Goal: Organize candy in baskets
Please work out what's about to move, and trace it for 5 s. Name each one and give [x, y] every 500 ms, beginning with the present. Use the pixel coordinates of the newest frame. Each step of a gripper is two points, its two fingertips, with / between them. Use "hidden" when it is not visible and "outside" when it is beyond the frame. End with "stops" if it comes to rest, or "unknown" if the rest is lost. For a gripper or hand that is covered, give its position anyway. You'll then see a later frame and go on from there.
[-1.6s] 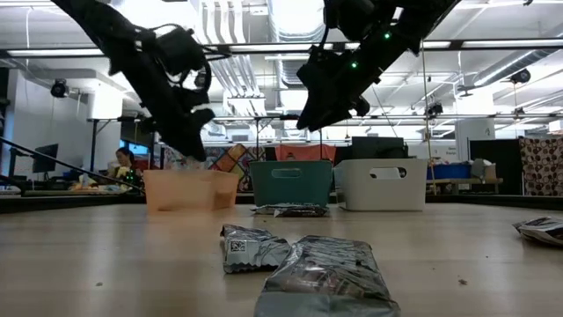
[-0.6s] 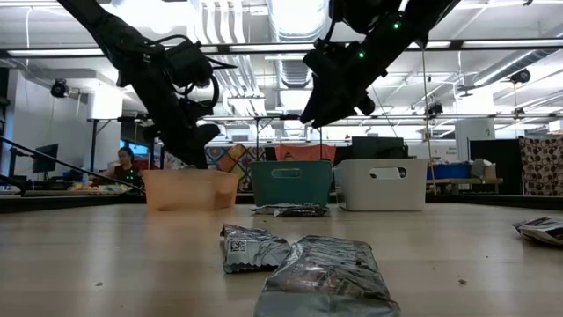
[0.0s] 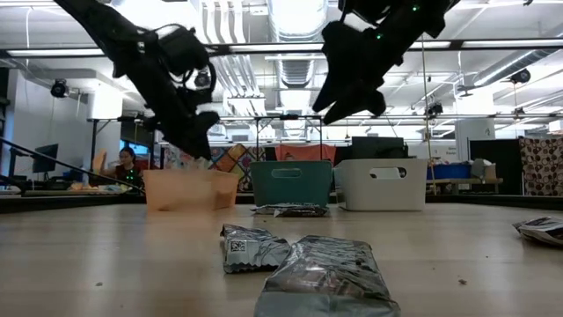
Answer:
dark foil candy packet: [542, 231] [542, 231] [542, 231] [542, 231] [542, 231] [539, 230] [496, 204] [427, 161] [359, 118] hidden hidden
robot's left gripper: [198, 157]/[207, 159] [223, 118]/[229, 117] [230, 102]/[234, 101] [230, 103]/[234, 101] [229, 105]/[233, 103] [229, 106]/[232, 105] [229, 106]/[232, 105] [229, 105]/[233, 104] [228, 106]/[232, 105] [226, 110]/[229, 108] [223, 112]/[227, 111]
robot's right gripper: [317, 111]/[325, 121] [355, 107]/[359, 125] [499, 137]/[463, 147] [536, 131]/[480, 141] outside/[506, 208] outside/[515, 238] [543, 232]/[525, 230] [490, 195]/[481, 194] [379, 120]/[377, 120] [369, 132]/[368, 132] [368, 154]/[368, 154]

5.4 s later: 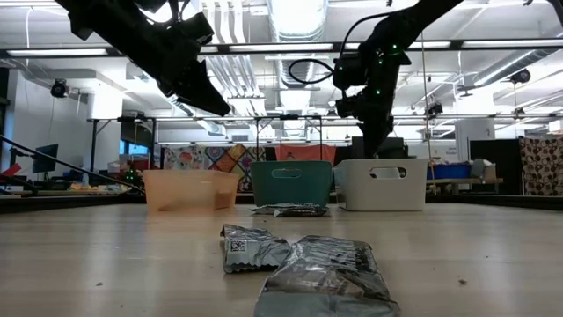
robot's left gripper: [223, 113]/[227, 112] [223, 112]/[227, 111] [223, 113]/[226, 111] [220, 118]/[221, 115] [219, 116]/[217, 114] [219, 115]/[216, 115] [220, 114]/[217, 114] stops
robot's right gripper: [369, 158]/[370, 158] [367, 157]/[370, 158] [371, 158]/[377, 157] [365, 135]/[370, 138] [390, 110]/[395, 117] [494, 89]/[500, 100] outside outside outside outside outside

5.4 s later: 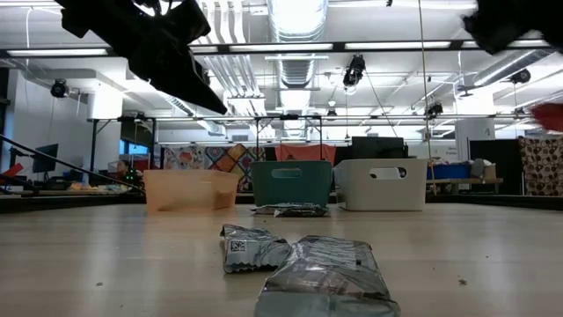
red candy packet: [552, 117] [439, 112] [350, 126] [310, 138] [302, 147] hidden hidden hidden hidden hidden hidden
robot's left gripper: [223, 110]/[221, 110] [224, 110]/[221, 109] [224, 110]/[223, 107] [225, 109]/[224, 106] [225, 108]/[225, 105] [227, 106]/[228, 101] [228, 105]/[228, 101] [231, 93]/[229, 86] [235, 90]/[232, 83] [274, 146]/[275, 146] [290, 186]/[293, 191]
robot's right gripper: outside [386, 86]/[386, 86] [315, 106]/[315, 106] [321, 140]/[322, 140] [305, 134]/[309, 133] [299, 125]/[305, 124] [303, 93]/[308, 93] [316, 76]/[318, 81] [335, 76]/[336, 80] [346, 65]/[346, 70] [346, 70]/[346, 74]

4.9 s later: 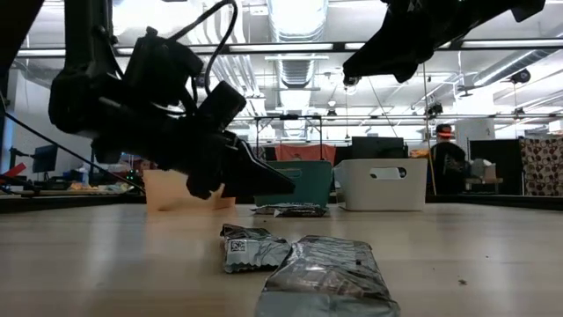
brown foil candy bar: [300, 211] [300, 211] [300, 211] [300, 211] [300, 211] [303, 211] [308, 211] [320, 197] [321, 194] [319, 196] [308, 210]
robot's left gripper: [289, 182]/[292, 187] [293, 185]/[297, 189] [292, 191]/[297, 195] [289, 199]/[293, 206] [290, 205]/[293, 212] [288, 213]/[289, 216] [292, 212]/[292, 212] [301, 189]/[301, 189] [303, 183]/[303, 183] stops
robot's right gripper: [346, 70]/[346, 73] [347, 71]/[347, 75] [346, 71]/[347, 75] [347, 71]/[347, 75] [347, 71]/[347, 75] [346, 71]/[347, 76] [350, 73]/[350, 77] [369, 107]/[368, 111] [357, 152]/[355, 152] [329, 190]/[332, 181] [329, 222]/[331, 215]

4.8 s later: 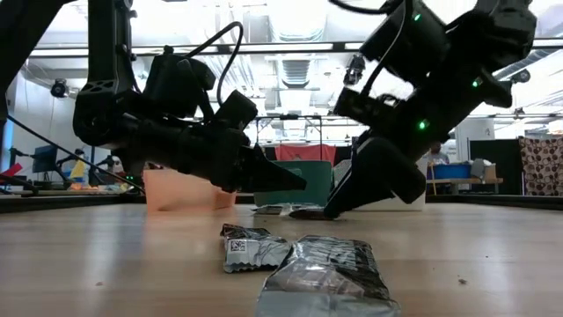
brown foil candy bar: [310, 212] [305, 208] [310, 207] [314, 150] [324, 108] [353, 127] [366, 135] hidden hidden hidden hidden
robot's left gripper: [303, 183]/[303, 183] [303, 184]/[303, 184] [295, 145]/[295, 145] [251, 140]/[251, 140] [243, 140]/[243, 140] [243, 140]/[243, 140] [243, 141]/[243, 141] [243, 141]/[243, 141] [242, 139]/[242, 139] [257, 152]/[258, 153] [257, 160]/[258, 161]
robot's right gripper: [329, 211]/[332, 203] [331, 226]/[332, 222] [333, 222]/[333, 222] [330, 174]/[330, 174] [339, 102]/[339, 102] [369, 120]/[369, 120] [376, 136]/[376, 136] [376, 136]/[379, 136] [372, 136]/[382, 136] stops

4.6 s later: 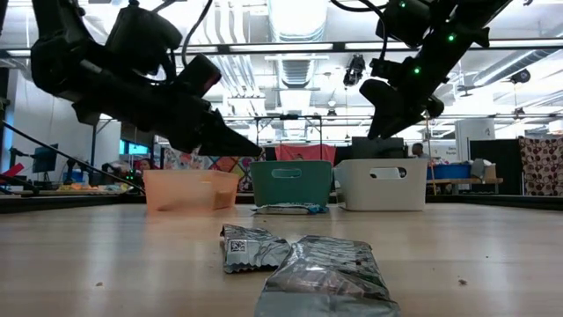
blue and silver candy bar: [289, 209] [289, 209] [289, 209] [289, 209] [290, 209] [291, 210] [293, 213] [294, 216] [296, 216] [309, 215] [298, 212]
robot's left gripper: [258, 151]/[259, 152] [259, 166]/[261, 168] [271, 191]/[275, 195] [276, 195]/[281, 199] [277, 197]/[277, 197] [275, 207]/[275, 207] [283, 206]/[283, 206] [289, 195]/[283, 200] [295, 210]/[285, 221] [289, 225]/[285, 229] [289, 211]/[285, 215]

